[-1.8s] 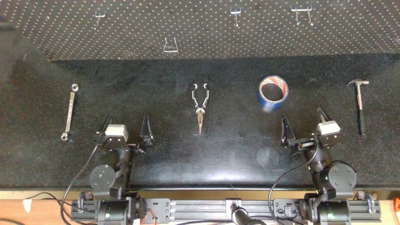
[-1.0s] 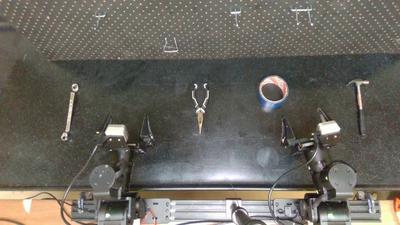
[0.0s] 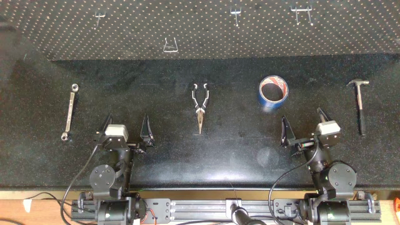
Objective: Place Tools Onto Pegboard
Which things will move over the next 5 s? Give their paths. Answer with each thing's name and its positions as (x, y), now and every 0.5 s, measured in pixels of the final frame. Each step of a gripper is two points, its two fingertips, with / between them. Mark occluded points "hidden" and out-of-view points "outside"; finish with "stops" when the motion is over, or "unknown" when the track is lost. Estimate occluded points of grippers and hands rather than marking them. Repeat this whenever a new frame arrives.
silver ring wrench: (70, 112) (70, 112) (70, 112) (70, 112) (70, 112) (70, 112) (70, 112) (70, 112) (69, 108) (98, 64) (103, 54)
robot's left gripper: (114, 114)/(146, 115) (114, 114)/(146, 115) (114, 114)/(146, 115) (114, 114)/(146, 115) (114, 113)/(147, 115) (40, 125)/(76, 120) (47, 107)/(76, 107) (61, 113)/(88, 113) (74, 112)/(74, 112) (110, 67)/(110, 67) (106, 63)/(107, 63)

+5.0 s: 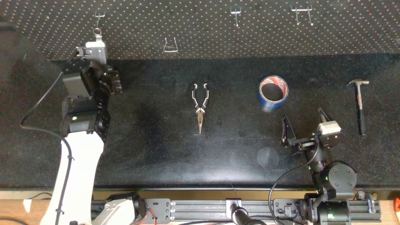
silver ring wrench: (103, 54) (102, 52) (102, 51) (105, 45) (109, 39) stops
robot's left gripper: (106, 63)/(107, 63) (105, 61)/(105, 61) (104, 61)/(104, 61) (98, 51)/(113, 50) (91, 78)/(128, 77) (160, 106)/(192, 105) (184, 99)/(213, 98) (185, 97)/(213, 96) (190, 99)/(208, 98) stops

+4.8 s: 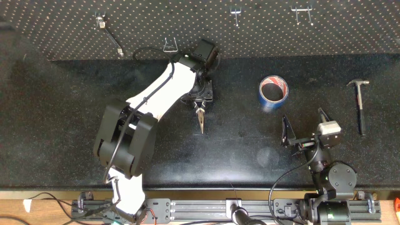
black and white needle-nose pliers: (199, 107) hidden hidden hidden hidden hidden hidden (168, 45) stops
robot's left gripper: (191, 99)/(207, 98) (182, 82)/(201, 82) (137, 27)/(157, 24) (156, 18)/(175, 17) (159, 28)/(177, 27) (160, 35)/(177, 35) (152, 36)/(185, 36) (115, 93)/(146, 89) (114, 117)/(144, 113) (109, 116)/(142, 113) (109, 115)/(142, 113)

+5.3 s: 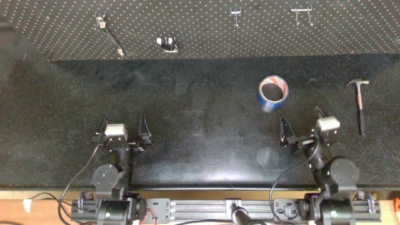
blue tape roll: (273, 92) (273, 92) (266, 74) (245, 36) (237, 26) stops
claw hammer with black grip: (360, 106) (360, 106) (360, 106) (360, 106) (360, 106) (360, 106) (360, 106) (355, 106) (322, 46) (304, 31) (301, 27)
robot's right gripper: (282, 111)/(314, 105) (242, 86)/(269, 85) (262, 91)/(263, 91) (224, 41)/(225, 40) (218, 29)/(224, 27) (257, 90)/(289, 85) (342, 119)/(372, 119) (355, 119)/(358, 118) (327, 50)/(328, 49) (302, 51)/(304, 51) (286, 55)/(315, 51)

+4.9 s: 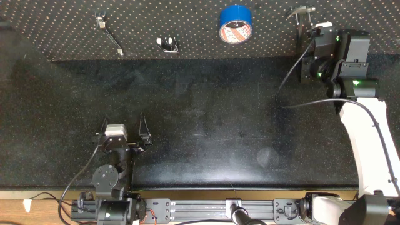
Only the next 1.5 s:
robot's right gripper: (293, 54)/(307, 52) (281, 93)/(312, 88) (283, 114)/(313, 108) (283, 114)/(314, 107)

